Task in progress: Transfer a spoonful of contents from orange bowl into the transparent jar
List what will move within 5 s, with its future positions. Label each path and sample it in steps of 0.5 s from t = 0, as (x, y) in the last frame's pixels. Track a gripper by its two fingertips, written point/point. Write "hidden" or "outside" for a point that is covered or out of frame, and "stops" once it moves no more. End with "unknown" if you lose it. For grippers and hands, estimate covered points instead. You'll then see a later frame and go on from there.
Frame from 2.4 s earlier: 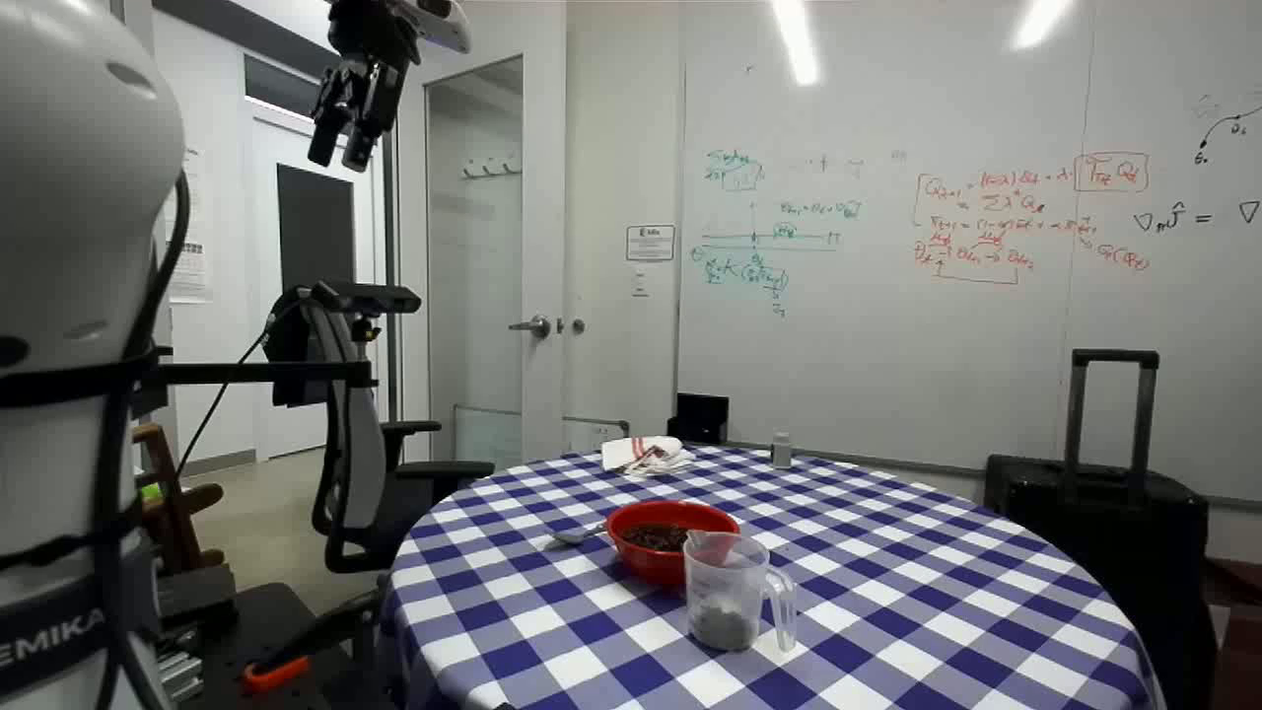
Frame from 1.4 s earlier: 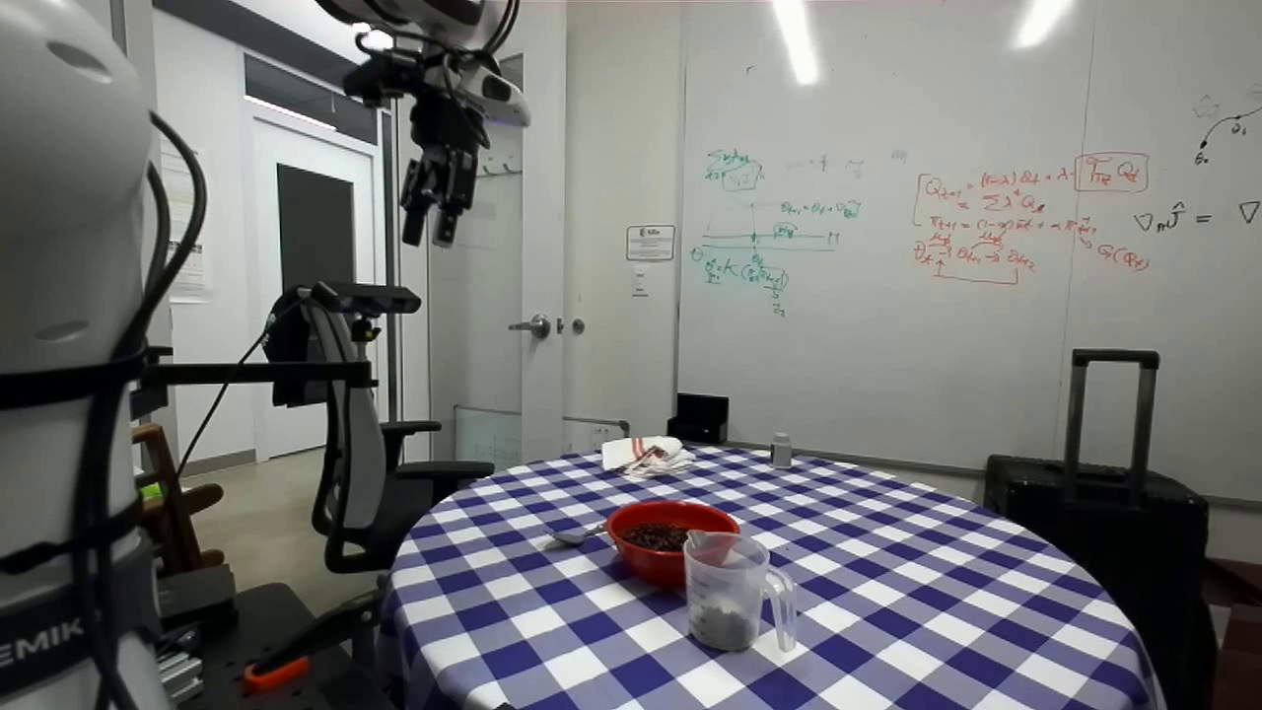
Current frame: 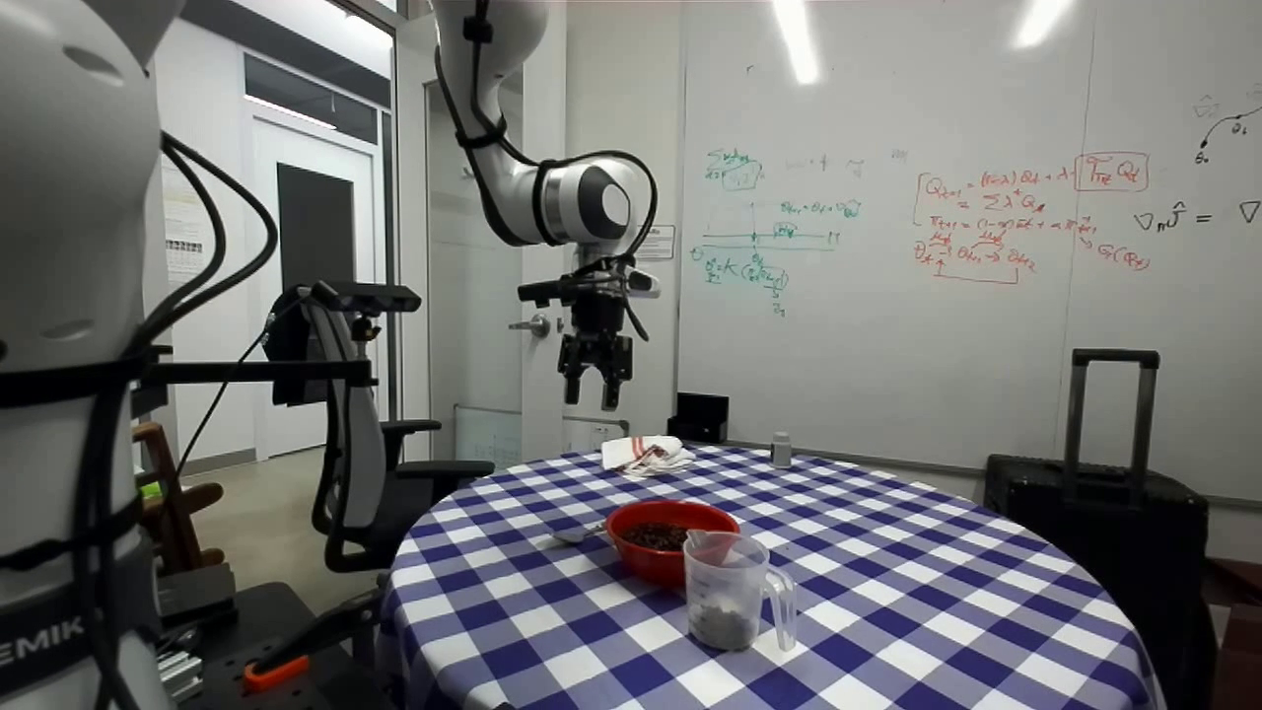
metal spoon with red handle: (599, 529) (599, 529) (599, 529) (599, 529) (599, 529) (598, 526) (594, 514) (604, 477) (644, 451) (679, 448) (694, 470)
gripper: (610, 412)/(575, 406) (637, 458)/(597, 451) (668, 490)/(629, 480) (668, 509)/(630, 497) (659, 522)/(633, 511) (652, 515)/(644, 512) (647, 511)/(639, 508) (645, 469)/(636, 467) (691, 432)/(683, 430) (735, 413)/(726, 413) (753, 430)/(744, 431)

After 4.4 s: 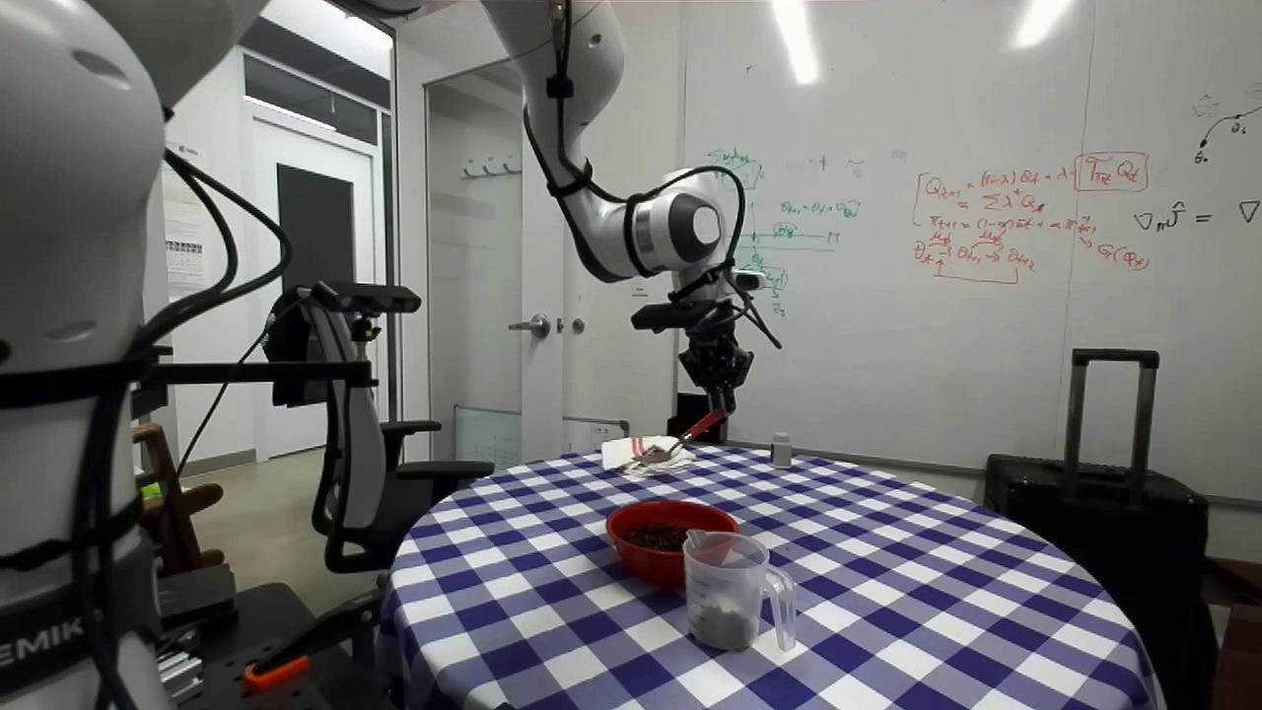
metal spoon with red handle: (676, 444) (691, 465) (706, 486) (719, 502) (711, 511) (704, 518) (696, 520) (692, 521) (699, 522) stops
gripper: (728, 414)/(719, 413) (751, 426)/(742, 427) (762, 435)/(755, 437) (775, 440)/(768, 443) (760, 457)/(753, 459) (751, 465)/(745, 468) (742, 466)/(736, 468) (740, 471)/(734, 472) (750, 477)/(744, 478) (756, 479)/(750, 479) (773, 473)/(766, 474)

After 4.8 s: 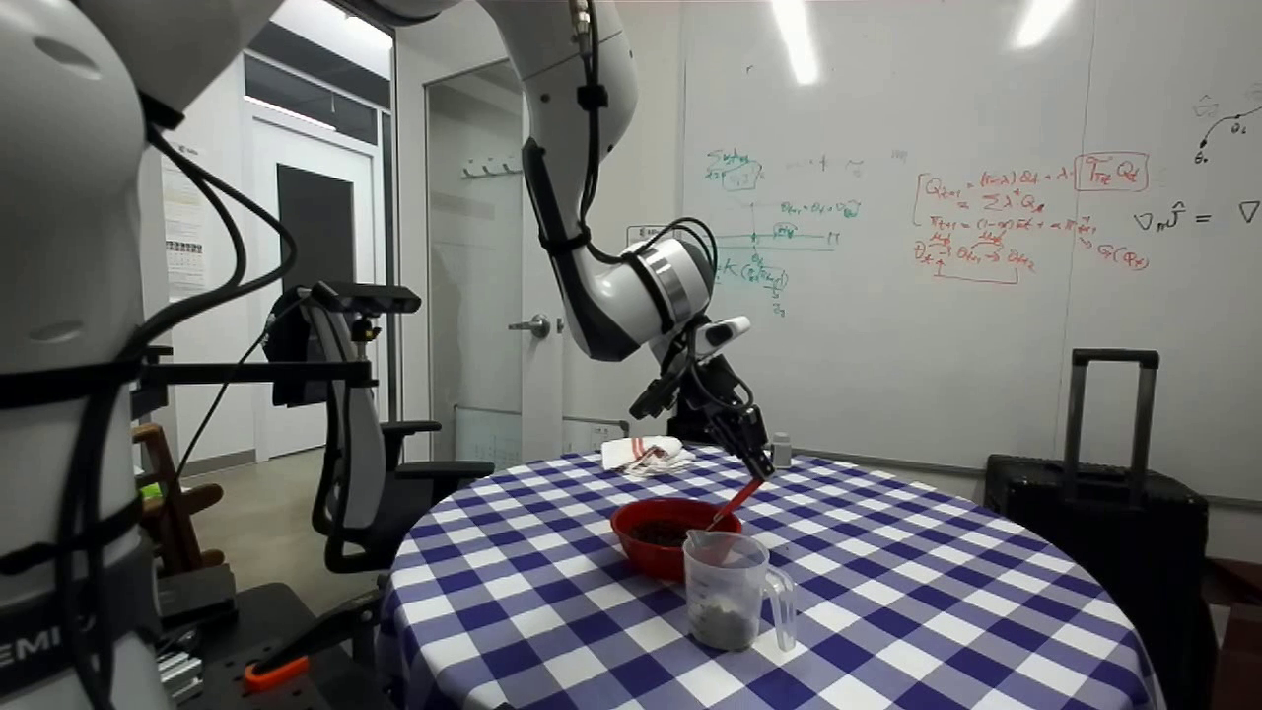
metal spoon with red handle: (710, 525) (693, 517) (676, 509) (662, 477) (655, 446) (671, 432) (708, 432) (736, 436) (765, 436) (756, 436) (701, 441)
gripper: (769, 477)/(762, 477) (763, 467)/(756, 466) (741, 471)/(734, 470) (725, 447)/(716, 445) (714, 417)/(705, 414) (741, 397)/(730, 395) (792, 398)/(781, 395) (831, 396)/(820, 393) (861, 386)/(850, 385) (860, 383)/(848, 383) (778, 396)/(770, 395)

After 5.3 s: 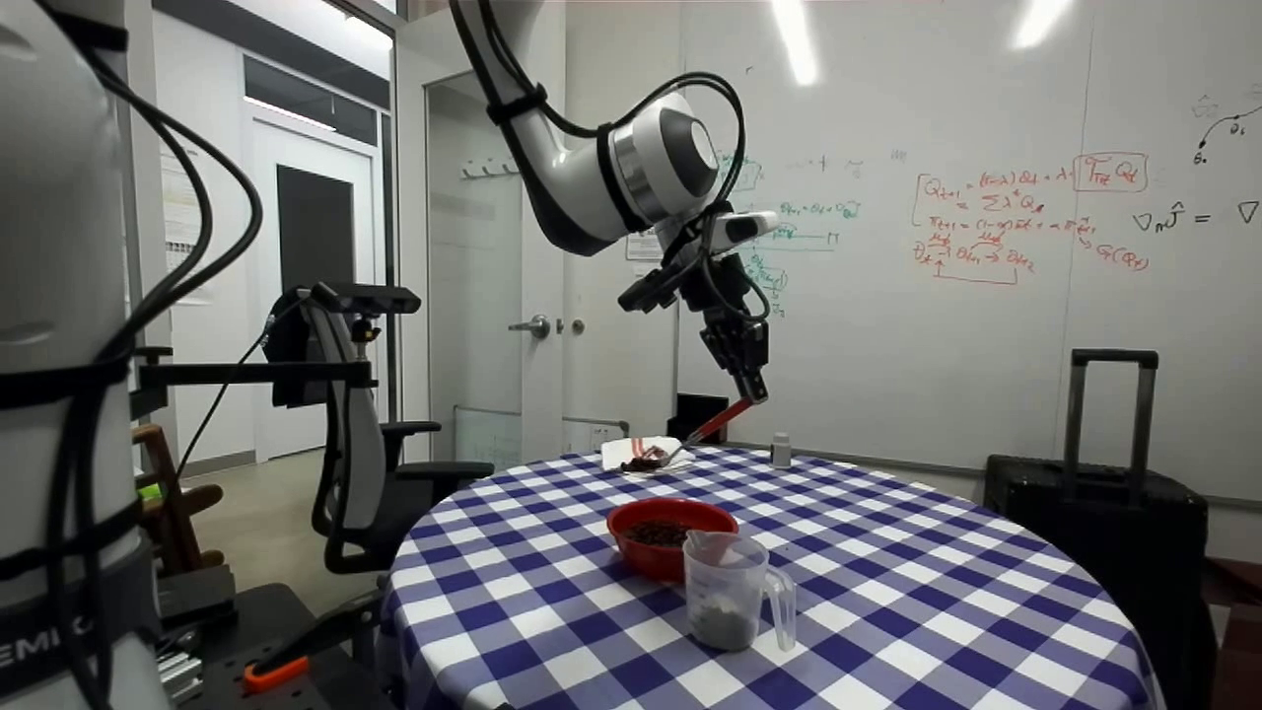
metal spoon with red handle: (682, 442) (660, 445) (685, 446) (707, 451) (728, 458) (747, 463) (742, 466) (743, 471) (763, 483) (788, 499) (801, 508)
gripper: (760, 401)/(752, 399) (730, 412)/(722, 410) (752, 412)/(744, 411) (788, 402)/(779, 401) (817, 404)/(807, 404) (825, 416)/(815, 416) (821, 420)/(812, 420) (821, 423)/(811, 422) (850, 436)/(840, 435) (878, 445)/(868, 444) (890, 446)/(881, 448)

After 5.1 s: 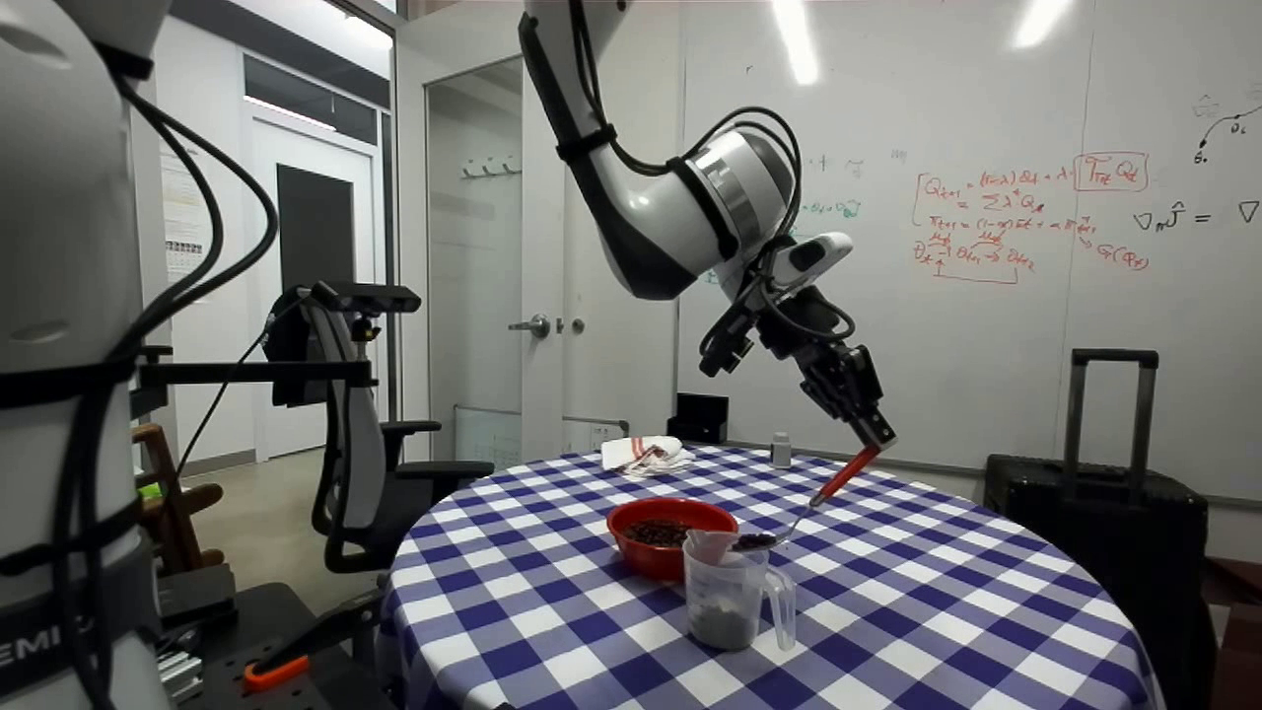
metal spoon with red handle: (803, 509) (797, 501) (783, 502) (750, 489) (681, 448) (612, 407) (568, 429) (563, 469) (578, 504) (581, 515) (583, 526)
gripper: (888, 444)/(880, 446) (878, 429)/(872, 432) (882, 414)/(876, 420) (844, 434)/(836, 437) (791, 394)/(782, 395) (684, 388)/(676, 389) (634, 418)/(626, 417) (614, 464)/(605, 462) (634, 492)/(627, 489) (644, 514)/(638, 510) (658, 514)/(640, 502)

